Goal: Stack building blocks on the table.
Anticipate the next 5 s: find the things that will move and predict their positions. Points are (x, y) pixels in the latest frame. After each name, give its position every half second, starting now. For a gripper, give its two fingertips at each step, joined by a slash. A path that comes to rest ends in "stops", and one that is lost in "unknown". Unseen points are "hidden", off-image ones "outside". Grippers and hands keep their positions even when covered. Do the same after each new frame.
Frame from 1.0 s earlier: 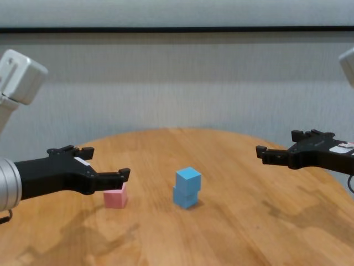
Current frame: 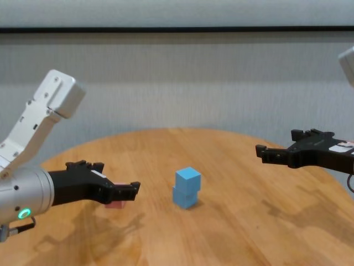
pink cube: (116, 196) (116, 196) (116, 196) (116, 196) (116, 196) (116, 196) (116, 194) (116, 193) (120, 186) (134, 161) (158, 148)
left gripper: (137, 188)/(100, 168) (136, 191)/(100, 171) (136, 191)/(101, 172) (135, 192)/(100, 174) (134, 196)/(100, 177) (136, 199)/(101, 181) (133, 198)/(103, 183) (129, 196)/(105, 185) (129, 190)/(109, 182) (143, 167)/(123, 157) (167, 156)/(146, 144)

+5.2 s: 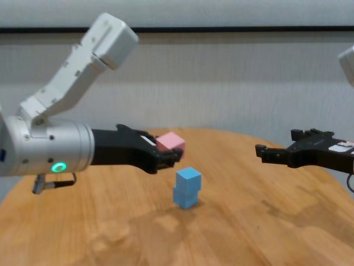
pink cube: (170, 146) (181, 157) (182, 157) (185, 155) (188, 158) (191, 160) (190, 159) (190, 158) (189, 158) stops
left gripper: (179, 154)/(158, 142) (190, 164)/(170, 151) (191, 164)/(171, 152) (193, 161)/(174, 150) (196, 164)/(177, 152) (198, 167)/(180, 155) (198, 166)/(179, 154) (197, 164)/(178, 153) (197, 164)/(178, 153) (192, 160)/(171, 147) (178, 146)/(152, 130)

